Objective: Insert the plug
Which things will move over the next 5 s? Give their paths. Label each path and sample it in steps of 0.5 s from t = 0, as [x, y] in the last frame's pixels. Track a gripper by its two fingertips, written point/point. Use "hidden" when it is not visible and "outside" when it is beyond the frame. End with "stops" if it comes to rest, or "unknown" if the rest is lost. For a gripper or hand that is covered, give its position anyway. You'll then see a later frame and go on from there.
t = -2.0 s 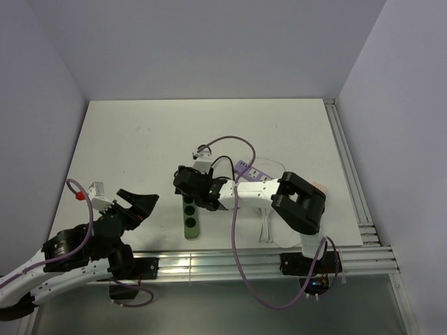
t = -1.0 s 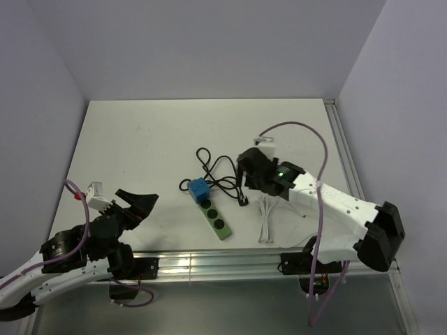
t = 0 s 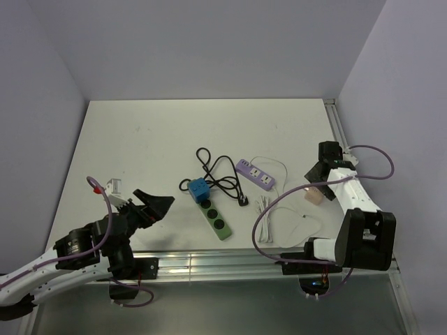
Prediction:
pink cube plug adapter: [315, 194] [311, 187] [277, 182] [232, 204] [222, 203] [220, 203] [214, 207] [212, 205] [209, 204] [215, 213] [218, 215]
robot's left gripper: [158, 204]/[172, 197] [159, 204]/[174, 198] [164, 201]/[179, 198] [174, 196]/[193, 193] [192, 208]/[206, 198] [207, 213]/[210, 196] [215, 212]/[216, 197] [210, 208]/[212, 196] [205, 201]/[212, 198] [215, 206]/[220, 211] [219, 208]/[221, 215]
robot's right gripper: [313, 183]/[328, 197] [306, 185]/[319, 196] [275, 170]/[288, 175] [223, 207]/[232, 200] [213, 209]/[224, 198] [213, 208]/[224, 197] [205, 211]/[218, 199] [204, 215]/[221, 202] [223, 208]/[241, 200] [213, 221]/[223, 212] [217, 228]/[221, 219]

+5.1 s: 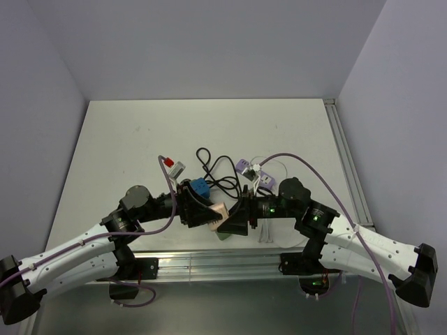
pink cube plug adapter: [218, 216] [217, 216] [216, 216] [219, 211] [226, 203] [221, 218] stops
robot's left gripper: [219, 208]/[221, 215] [220, 209]/[221, 216] [218, 208]/[220, 216] [182, 188]/[196, 187] [149, 192]/[164, 183] [147, 194]/[162, 185] stops
robot's right gripper: [217, 228]/[221, 218] [219, 223]/[221, 215] [219, 222]/[219, 217] [219, 214]/[227, 211] [222, 207]/[236, 203] [217, 224]/[232, 217] stops

